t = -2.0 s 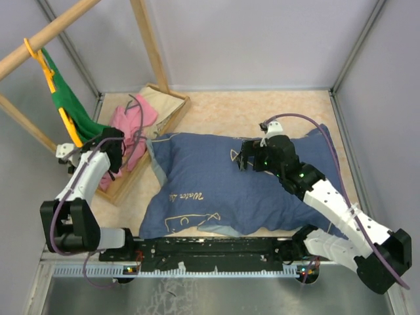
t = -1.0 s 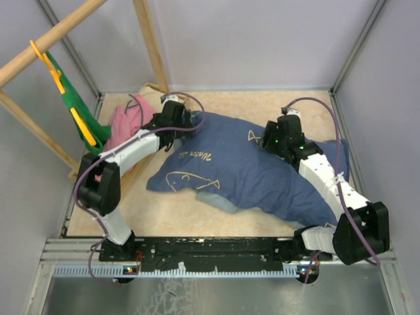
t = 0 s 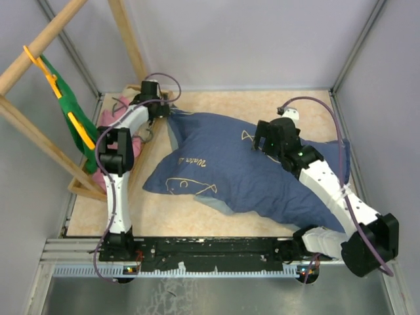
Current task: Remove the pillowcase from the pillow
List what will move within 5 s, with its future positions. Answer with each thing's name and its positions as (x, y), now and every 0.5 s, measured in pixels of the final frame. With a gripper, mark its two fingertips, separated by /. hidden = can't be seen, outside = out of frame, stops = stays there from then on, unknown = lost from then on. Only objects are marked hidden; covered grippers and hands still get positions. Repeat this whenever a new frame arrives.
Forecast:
blue pillowcase: (248, 170) (244, 169) (229, 151) (230, 151) (233, 148) (238, 151) (243, 154) (247, 157) (248, 158) (248, 158) (229, 146)
green top on yellow hanger: (71, 116) (55, 118) (62, 119) (60, 121) (60, 120) (60, 120) (59, 121) (56, 121) (58, 121) (65, 120) (62, 120)
beige cloth: (139, 110) (124, 113) (123, 113) (123, 113) (123, 113) (123, 113) (123, 113) (123, 113) (123, 113) (123, 113) hidden
robot's left gripper: (146, 116)/(164, 114) (140, 112)/(160, 110) (172, 119)/(191, 121) (172, 134)/(190, 136) (190, 115)/(190, 115) (162, 126)/(182, 129) (188, 71)/(203, 84) (168, 96)/(178, 101) (164, 76)/(182, 75) (165, 75)/(184, 72) (155, 42)/(179, 51)
robot's right gripper: (255, 141)/(277, 146) (248, 148)/(272, 152) (221, 109)/(243, 112) (291, 145)/(308, 159) (286, 133)/(286, 133) (304, 138)/(323, 147) (301, 93)/(323, 107) (204, 144)/(225, 128) (217, 158)/(224, 151) (228, 157)/(228, 157) (226, 114)/(226, 114)

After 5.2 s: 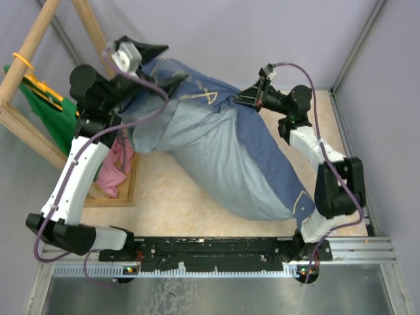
blue pillowcase: (222, 141) (236, 143) (254, 152) (254, 152) (255, 149) (263, 140) (269, 138) (269, 138) (268, 139) stops
robot's left gripper: (168, 48)/(187, 73) (221, 95)/(224, 121) (212, 85)/(228, 101) (195, 79)/(212, 87) (200, 119)/(200, 119) (221, 147)/(221, 147) (206, 152)/(206, 152) (186, 154)/(186, 154) (170, 151)/(179, 150) (172, 134)/(192, 137) (195, 139)/(201, 155)
robot's right gripper: (229, 97)/(229, 98) (246, 97)/(250, 115) (270, 80)/(294, 90) (260, 150)/(269, 152) (279, 132)/(285, 136) (249, 99)/(270, 103) (212, 133)/(235, 127) (256, 139)/(264, 138) (275, 142)/(278, 143) (233, 131)/(258, 127) (213, 146)/(236, 141)

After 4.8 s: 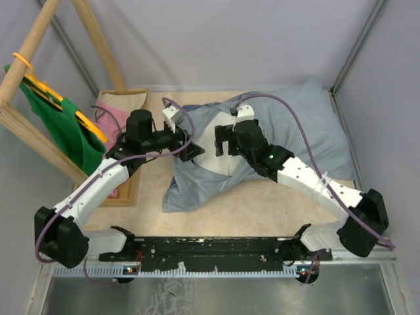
blue pillowcase: (266, 140) (266, 140) (265, 141) (265, 141) (259, 146) (259, 149) (273, 144) (274, 144) (271, 143) (271, 140) (269, 133)
white pillow: (262, 138) (262, 138) (262, 139) (262, 139) (259, 141) (261, 140) (268, 135) (268, 135) (263, 133) (261, 130) (261, 122)
robot's left gripper: (192, 138)/(204, 150) (188, 130)/(200, 140) (170, 144)/(188, 145) (165, 143)/(184, 142) (181, 132)/(199, 133) (174, 136)/(191, 134) (160, 143)/(178, 140) (177, 141)/(198, 142) (194, 123)/(214, 134) (222, 157)/(238, 172) (232, 189)/(243, 206)
robot's right gripper: (216, 142)/(240, 137) (212, 138)/(236, 135) (213, 148)/(234, 143) (223, 145)/(224, 145) (215, 150)/(215, 150) (229, 143)/(229, 142) (252, 130)/(252, 130) (243, 128)/(243, 128) (235, 122)/(235, 122) (231, 119)/(231, 119) (234, 100)/(234, 100)

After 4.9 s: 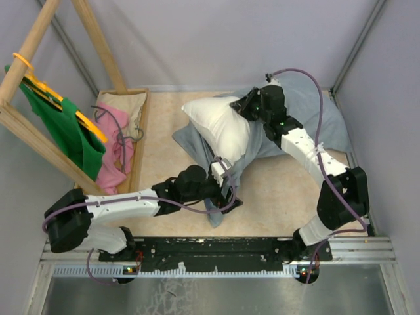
blue pillowcase: (269, 133) (267, 130) (268, 127) (269, 128) (270, 129) (271, 130) (272, 131) (273, 134) (272, 138) (267, 141) (263, 142)
white pillow: (261, 123) (260, 118) (260, 115) (261, 118) (261, 119) (261, 120) (260, 124) (260, 130) (256, 133) (247, 135) (240, 135)
robot's left gripper: (231, 186)/(243, 203) (238, 187)/(249, 206) (185, 121)/(199, 125) (202, 130)/(211, 123) (221, 126)/(221, 118) (221, 117)/(217, 111) (216, 119)/(222, 110) (221, 127)/(224, 127) (213, 131)/(217, 133) (211, 136)/(213, 140) (198, 129)/(202, 132)
robot's right gripper: (233, 104)/(233, 104) (234, 94)/(235, 94) (237, 95)/(237, 95) (239, 99)/(239, 100) (241, 97)/(241, 97) (240, 99)/(240, 99) (232, 114)/(232, 114) (227, 124)/(230, 124) (236, 109)/(257, 108) (233, 109)/(246, 109) (276, 122)/(276, 122)

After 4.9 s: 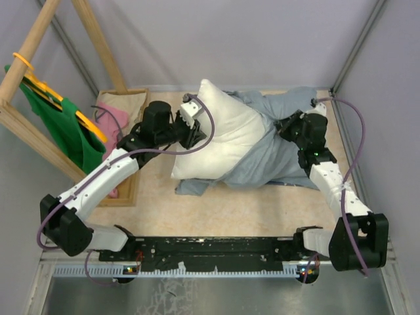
blue pillowcase: (265, 143) (246, 131) (249, 118) (253, 117) (247, 119) (241, 121) (235, 123) (235, 123) (237, 125) (231, 132) (209, 128)
white pillow: (241, 136) (224, 120) (225, 107) (223, 107) (217, 113) (211, 119) (204, 126) (202, 125) (200, 125) (180, 123) (168, 116)
robot's left gripper: (200, 130)/(204, 134) (187, 106)/(193, 107) (185, 94)/(191, 95) (180, 95)/(186, 95) (163, 105)/(169, 105) (164, 116)/(170, 118) (160, 123)/(166, 125) (159, 123)/(165, 125) (154, 121)/(159, 122) (127, 113)/(132, 111) (96, 100)/(100, 97)
robot's right gripper: (277, 122)/(277, 122) (241, 114)/(262, 114) (202, 143)/(225, 135) (247, 139)/(247, 139) (227, 137)/(246, 132) (264, 96)/(277, 104) (267, 117)/(280, 126) (268, 125)/(270, 126) (283, 129)/(283, 129) (312, 129)/(312, 129) (336, 138)/(336, 138)

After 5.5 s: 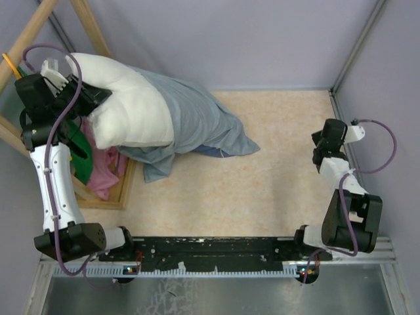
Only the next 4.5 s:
blue pillowcase: (188, 123) (210, 125) (230, 126) (229, 126) (236, 129) (221, 130) (177, 126) (212, 127) (232, 135) (243, 140)
white pillow: (156, 109) (177, 112) (191, 117) (189, 118) (187, 118) (170, 111) (146, 90) (189, 86) (199, 101) (205, 110)
robot's left gripper: (108, 94)/(111, 91) (160, 105)/(164, 105) (145, 110)/(151, 110) (143, 113)/(149, 113) (137, 111)/(143, 111) (122, 97)/(127, 95) (115, 57)/(119, 55) (188, 63)/(190, 63) (185, 76)/(188, 77) (168, 80)/(173, 80)
robot's right gripper: (322, 134)/(322, 134) (314, 123)/(324, 136) (285, 115)/(298, 127) (262, 128)/(269, 134) (293, 118)/(293, 118) (319, 124)/(319, 124) (323, 136)/(323, 136) (273, 105)/(287, 113) (264, 117)/(265, 117) (284, 120)/(284, 120)

